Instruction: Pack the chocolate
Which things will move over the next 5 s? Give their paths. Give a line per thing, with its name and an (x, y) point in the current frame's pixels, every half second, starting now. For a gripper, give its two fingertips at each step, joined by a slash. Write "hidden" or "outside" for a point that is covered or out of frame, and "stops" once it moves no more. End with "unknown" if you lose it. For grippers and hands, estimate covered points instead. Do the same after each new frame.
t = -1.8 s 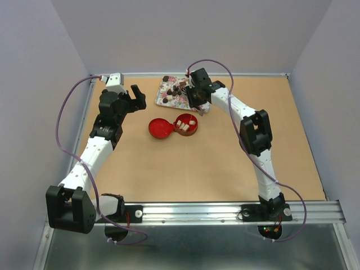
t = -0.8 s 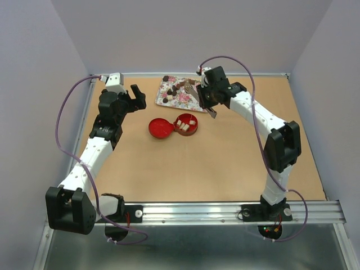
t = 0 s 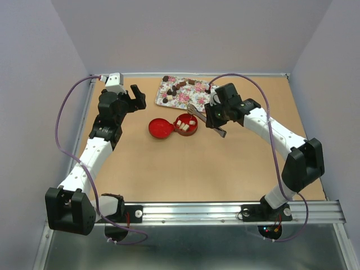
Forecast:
metal tongs: (206, 120) (204, 124) (199, 115) (194, 107) (189, 104) (186, 104) (185, 105) (185, 105) (186, 105) (187, 105) (194, 101)
small dark chocolate: (190, 107) (187, 118) (187, 120) stops
white chocolate cube: (170, 98) (170, 98) (170, 98) (170, 98) (170, 98) (170, 98) (170, 98) (171, 97) (171, 97) (173, 96) (179, 89)
robot's right gripper: (206, 126)/(209, 124) (202, 129)/(208, 127) (201, 124)/(207, 121) (195, 111)/(201, 108) (187, 107)/(194, 105) (186, 110)/(192, 108) (184, 109)/(190, 107) (183, 109)/(189, 107) (183, 110)/(188, 108) (186, 110)/(190, 108) (192, 105)/(197, 104)

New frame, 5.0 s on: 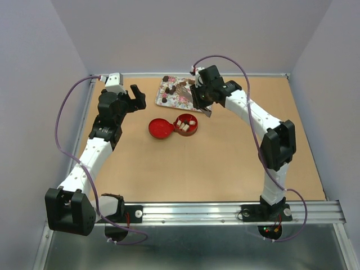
metal tongs: (193, 101) (205, 117) (204, 122) (204, 123) (199, 114) (187, 106) (179, 105) (178, 106) (177, 106) (176, 107) (182, 106)
white chocolate cube: (179, 89) (190, 105) (188, 112) (188, 118) stops
round dark chocolate: (164, 100) (164, 100) (164, 100) (164, 100) (164, 100) (164, 100) (164, 99) (164, 98) (164, 96) (164, 97) (169, 94)
robot's right gripper: (193, 107)/(198, 105) (205, 123)/(209, 121) (204, 128)/(208, 126) (203, 129)/(209, 126) (199, 120)/(205, 117) (185, 110)/(191, 107) (180, 109)/(186, 107) (177, 113)/(183, 110) (176, 112)/(181, 109) (177, 113)/(181, 111) (183, 109)/(187, 106)

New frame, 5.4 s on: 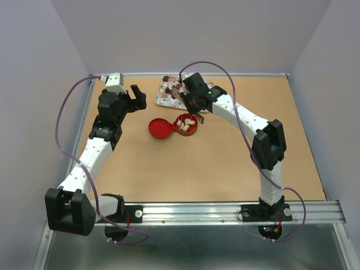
metal tongs: (188, 105) (200, 118) (205, 128) (206, 129) (200, 113) (188, 105) (183, 102) (180, 100) (181, 102) (184, 100) (195, 108)
round dark chocolate: (174, 92) (184, 103) (190, 116) (192, 126) stops
dark chocolate square: (172, 92) (172, 92) (172, 92) (172, 92) (172, 92) (172, 92) (172, 92) (172, 92) (171, 90) (174, 88) (182, 94)
robot's right gripper: (189, 111)/(193, 108) (202, 122)/(206, 120) (206, 134)/(210, 132) (205, 135)/(212, 131) (200, 116)/(207, 113) (186, 110)/(192, 106) (182, 107)/(188, 104) (181, 107)/(187, 104) (181, 108)/(186, 105) (185, 106)/(189, 104) (194, 109)/(199, 106)

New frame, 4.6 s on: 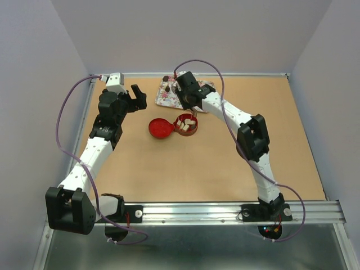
metal tongs: (184, 100) (196, 109) (203, 123) (201, 129) (200, 128) (198, 116) (194, 105) (190, 99) stops
dark chocolate square: (174, 88) (183, 95) (187, 109) (184, 118) (183, 123) stops
robot's right gripper: (186, 105)/(190, 102) (197, 112)/(201, 109) (204, 128)/(209, 125) (201, 134)/(206, 132) (199, 133)/(204, 130) (199, 129)/(205, 126) (194, 106)/(200, 103) (190, 104)/(195, 101) (188, 104)/(194, 102) (187, 103)/(192, 101) (186, 105)/(190, 103)

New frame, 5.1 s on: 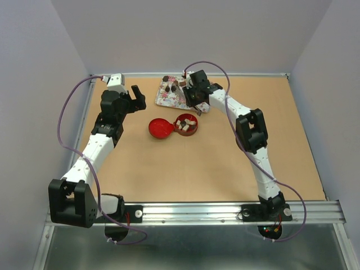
metal tongs: (187, 100) (195, 92) (213, 119) (209, 128) (209, 124) (209, 118) (208, 112) (191, 100) (184, 97) stops
dark chocolate square: (174, 88) (180, 78) (197, 103) (192, 114) (192, 118) (193, 121) (193, 124) stops
robot's right gripper: (187, 105)/(190, 103) (195, 99)/(198, 97) (212, 124)/(216, 123) (209, 134)/(212, 132) (207, 136)/(213, 133) (208, 135)/(213, 132) (207, 115)/(212, 113) (190, 105)/(195, 102) (183, 103)/(189, 100) (182, 106)/(187, 102) (182, 104)/(186, 102)

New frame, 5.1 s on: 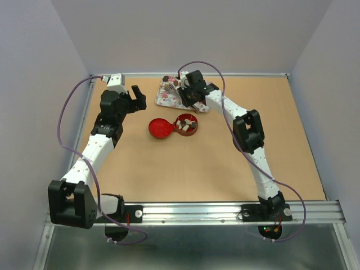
metal tongs: (182, 98) (188, 97) (200, 107) (203, 117) (206, 125) (205, 123) (201, 112) (196, 102) (194, 96) stops
dark chocolate piece: (168, 88) (173, 87) (184, 94) (187, 105) (189, 115) (190, 119) stops
robot's right gripper: (182, 104)/(186, 102) (189, 103)/(193, 101) (202, 113)/(206, 110) (207, 128)/(211, 125) (208, 132)/(212, 129) (206, 133)/(213, 129) (205, 118)/(212, 115) (194, 106)/(200, 102) (194, 99)/(201, 96) (192, 102)/(198, 98) (192, 102)/(198, 99)

